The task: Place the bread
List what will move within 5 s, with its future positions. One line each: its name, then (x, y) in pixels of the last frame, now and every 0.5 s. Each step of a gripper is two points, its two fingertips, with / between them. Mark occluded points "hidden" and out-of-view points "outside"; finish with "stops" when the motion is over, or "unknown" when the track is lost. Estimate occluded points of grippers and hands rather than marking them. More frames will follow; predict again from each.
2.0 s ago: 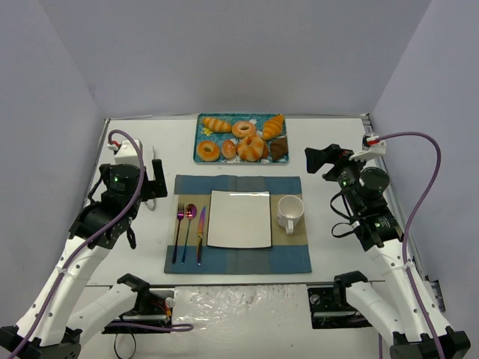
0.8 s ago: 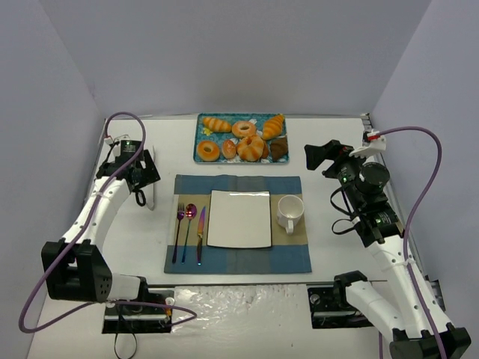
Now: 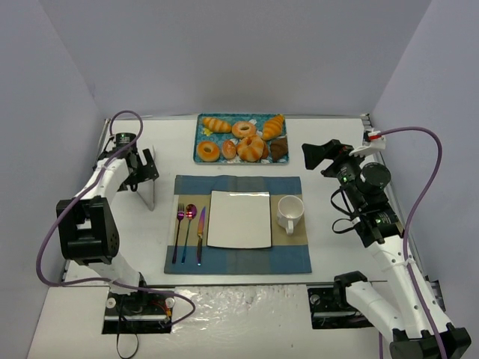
metal tongs: (142, 177) (142, 177) (142, 177) (142, 177) (142, 177) (142, 176) (141, 172) (137, 160) (134, 153) (142, 146) (164, 138)
left gripper: (115, 156)/(146, 150) (119, 160)/(149, 154) (122, 163)/(151, 157) (124, 165)/(153, 159) (125, 165)/(153, 158) (129, 164)/(151, 158) (133, 161)/(148, 156) (130, 152)/(145, 147) (128, 148)/(143, 143) (134, 138)/(150, 135) (153, 124)/(171, 123)

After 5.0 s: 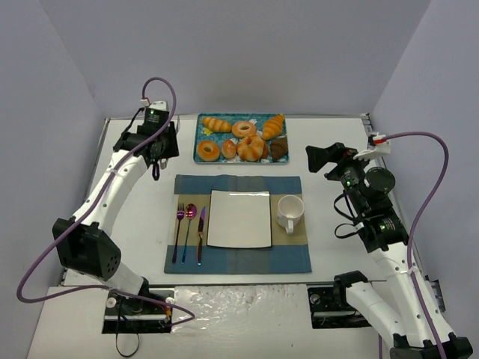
metal tongs: (165, 138) (205, 140) (221, 145) (223, 148) (223, 150) (223, 151) (223, 153) (223, 152) (223, 148) (217, 161) (218, 196)
small oval bread roll: (229, 149) (229, 149) (229, 149) (229, 149) (229, 149) (229, 149) (229, 149) (230, 147) (231, 142) (230, 152) (234, 185)
left gripper: (154, 123)/(172, 122) (199, 126)/(216, 128) (217, 131)/(232, 134) (219, 135)/(234, 138) (218, 135)/(234, 139) (217, 136)/(235, 140) (218, 139)/(235, 142) (221, 138)/(234, 142) (221, 133)/(235, 137) (214, 145)/(229, 150) (216, 177)/(227, 185)
right gripper: (307, 147)/(338, 143) (314, 152)/(345, 149) (318, 156)/(349, 154) (319, 157)/(350, 156) (319, 158)/(350, 156) (320, 158)/(351, 156) (320, 158)/(351, 156) (319, 158)/(350, 156) (318, 157)/(349, 155) (316, 156)/(345, 153) (314, 153)/(342, 149)

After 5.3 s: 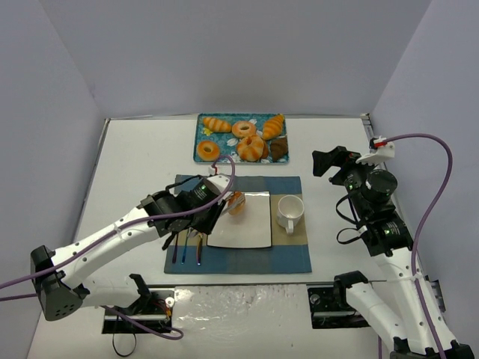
metal tongs: (218, 215) (223, 225) (223, 230) (224, 223) (218, 202) (187, 161) (160, 145) (151, 151) (151, 158) stops
small oval bread roll: (236, 203) (240, 216) (240, 221) stops
left gripper: (216, 194)/(226, 204) (222, 205)/(231, 215) (222, 208)/(232, 219) (221, 199)/(234, 213) (215, 177)/(230, 190) (178, 138)/(196, 143) (152, 129)/(170, 129) (143, 137)/(159, 136) (143, 143)/(161, 141) (140, 145)/(163, 144) (130, 133)/(158, 129)

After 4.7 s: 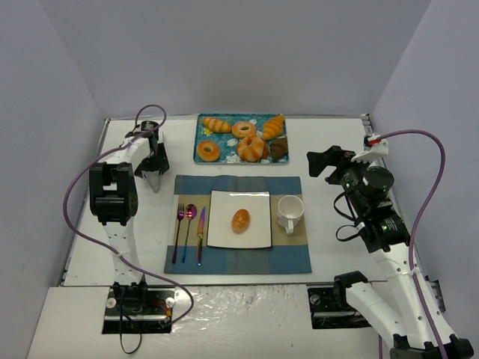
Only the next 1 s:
left gripper: (138, 146)/(163, 144) (124, 124)/(154, 120) (127, 126)/(178, 124)

